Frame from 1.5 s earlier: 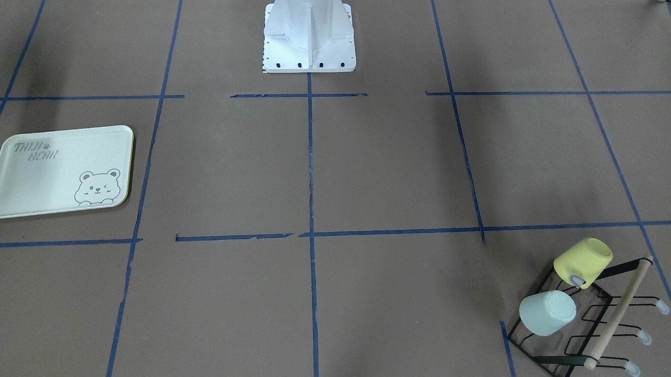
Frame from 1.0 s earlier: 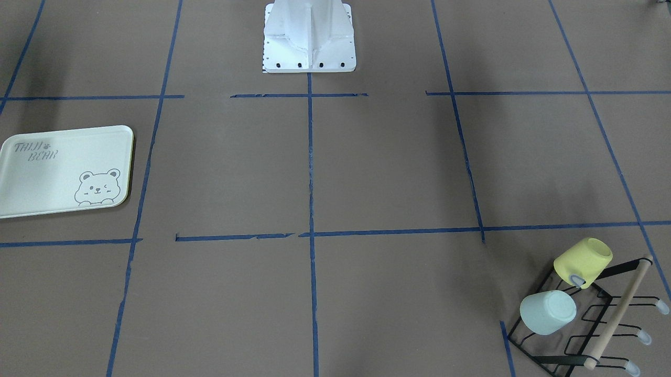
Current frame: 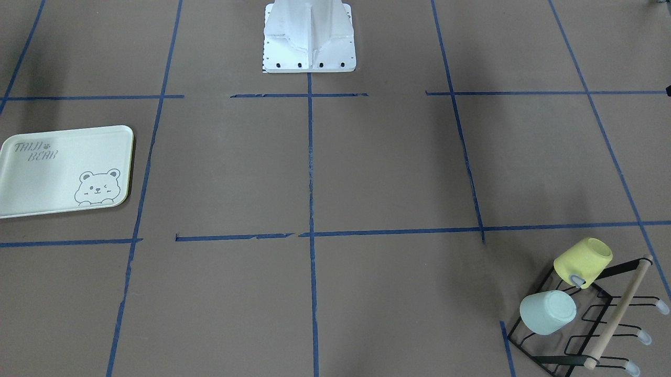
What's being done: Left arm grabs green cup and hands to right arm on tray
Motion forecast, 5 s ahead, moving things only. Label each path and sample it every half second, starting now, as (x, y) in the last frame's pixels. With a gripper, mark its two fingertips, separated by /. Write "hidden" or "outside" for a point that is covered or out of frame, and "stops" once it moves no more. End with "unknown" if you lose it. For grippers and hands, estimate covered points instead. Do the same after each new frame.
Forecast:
pale green cup: (547, 312) (547, 312) (547, 312) (547, 312) (547, 313) (547, 314) (543, 309) (516, 272) (489, 235) (448, 196) (354, 149)
robot's left gripper: outside/(669, 93) outside/(649, 118) (635, 195)/(592, 196) (613, 277)/(565, 282) (596, 302)/(548, 306) (583, 309)/(536, 312) (575, 307)/(530, 310) (597, 312)/(563, 315) (600, 259)/(564, 262) (460, 174)/(431, 179) (352, 132)/(328, 132)
robot's right gripper: outside outside outside outside outside outside outside outside outside (42, 124)/(3, 138) (107, 116)/(71, 134)

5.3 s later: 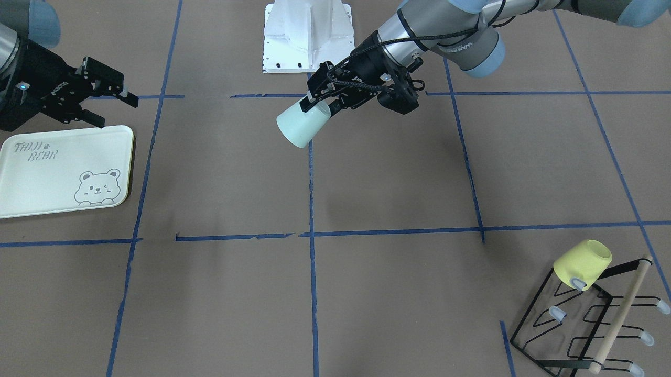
pale green cup: (303, 123) (302, 99) (301, 76) (294, 61) (286, 47) (281, 38) (277, 31) (274, 24) (271, 20) (268, 18) (266, 17)
robot's left gripper: (325, 116)/(304, 111) (317, 100)/(303, 90) (315, 79)/(309, 64) (307, 64)/(303, 48) (299, 54)/(296, 37) (293, 44)/(291, 27) (287, 32)/(285, 15) (286, 30)/(283, 14) (282, 29)/(280, 13) stops
robot's right gripper: (135, 105)/(104, 124) (157, 75)/(137, 100) (171, 37)/(163, 69) (193, 4)/(197, 41) outside/(233, 27) outside/(243, 24) outside/(246, 23) outside/(252, 19) outside/(259, 17) outside/(266, 9) (266, 0)/(266, 3)

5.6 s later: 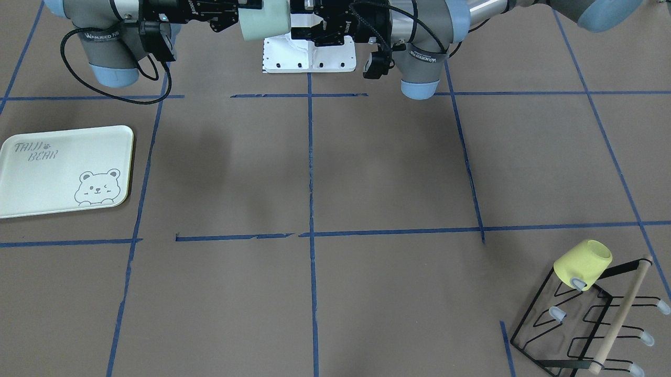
pale green cup: (265, 19) (200, 77) (134, 135) (64, 168) (45, 170) (42, 164) (45, 165) stops
robot's left gripper: (290, 34)/(289, 9) (313, 91)/(306, 73) (351, 150)/(332, 142) (397, 176)/(370, 177) (430, 166)/(395, 170) (436, 162)/(400, 166) (437, 162)/(400, 165) (437, 161)/(400, 165) (436, 161)/(400, 165) (463, 164)/(425, 166) (563, 165)/(517, 160)
robot's right gripper: (262, 5)/(262, 6) (210, 57)/(210, 58) (139, 131)/(139, 131) (74, 167)/(73, 167) (48, 170)/(47, 170) (57, 165)/(55, 165) (55, 167)/(54, 167) (64, 165)/(62, 165) (68, 164)/(58, 165) (59, 146)/(17, 149) outside

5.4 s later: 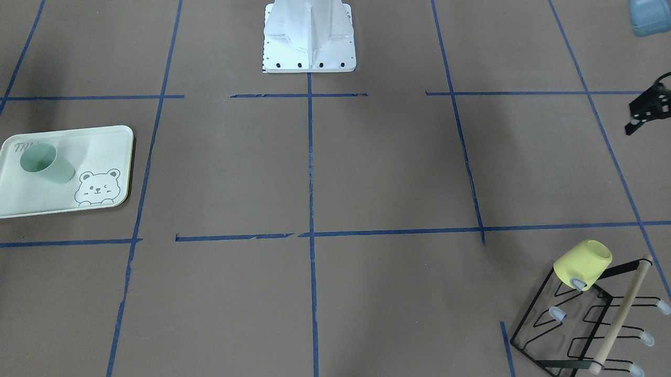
robot's left gripper: outside/(625, 133) outside outside outside outside outside outside stops

